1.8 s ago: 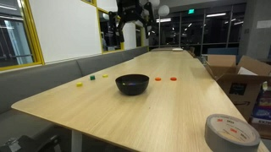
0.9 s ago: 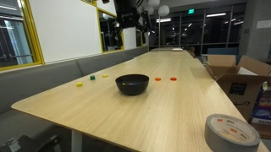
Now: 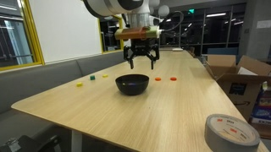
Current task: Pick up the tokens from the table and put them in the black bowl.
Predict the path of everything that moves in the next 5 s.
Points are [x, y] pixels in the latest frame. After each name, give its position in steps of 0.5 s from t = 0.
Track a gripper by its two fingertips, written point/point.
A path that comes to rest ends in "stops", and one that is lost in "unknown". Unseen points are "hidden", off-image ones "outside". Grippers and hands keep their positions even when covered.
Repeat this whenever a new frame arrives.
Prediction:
black bowl: [132, 84] [132, 84] [132, 84] [126, 84] [120, 84] [116, 84] stops
gripper: [152, 69]/[133, 69] [155, 76]/[138, 74] [153, 84]/[136, 81] [142, 84]/[127, 81] [135, 82]/[120, 79] [125, 80]/[111, 77] [127, 73]/[114, 70] [144, 59]/[129, 58] [165, 64]/[150, 64] [165, 70]/[150, 70] [166, 74]/[152, 74]

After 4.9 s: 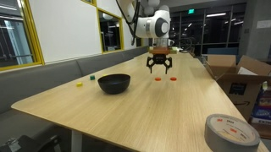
orange token: [158, 79] [158, 79] [158, 79] [158, 79] [157, 78] [156, 77] [150, 76] [134, 75] [119, 73] hidden hidden
gripper: [166, 74]/[152, 73] [167, 77]/[153, 77] [166, 78]/[153, 78] [165, 79]/[152, 78] [163, 80]/[154, 80] [161, 79]/[155, 79] [157, 74]/[151, 74] [137, 71]/[130, 70] [122, 75]/[115, 73] [122, 77]/[111, 74] [136, 70]/[120, 67]

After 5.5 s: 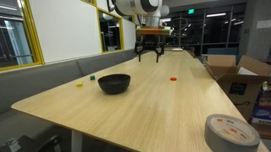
red-orange token: [173, 79] [173, 79] [173, 79] [173, 79] [173, 79] [173, 79] [173, 79] [173, 79] [172, 79] [170, 77] [161, 72]
gripper: [157, 62]/[141, 62] [175, 69]/[160, 70] [181, 71]/[166, 71] [184, 73]/[169, 73] [182, 77]/[169, 75] [180, 79]/[167, 77] [180, 79]/[166, 77] [179, 80]/[166, 78] [176, 81]/[169, 79] [174, 80]/[168, 79] [166, 72]/[160, 71]

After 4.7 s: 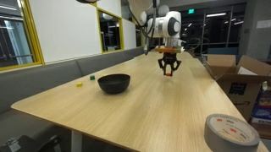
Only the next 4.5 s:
red-orange token: [168, 75] [155, 69] [135, 70] [118, 74] [108, 78] hidden hidden hidden hidden hidden
gripper: [172, 77]/[166, 76] [159, 70]/[153, 70] [138, 72]/[132, 71] [122, 75]/[114, 73] [114, 78]/[102, 75] [122, 76]/[104, 72] [120, 67]/[100, 65] [114, 51]/[93, 54] [101, 28]/[78, 33] [95, 29]/[69, 32]

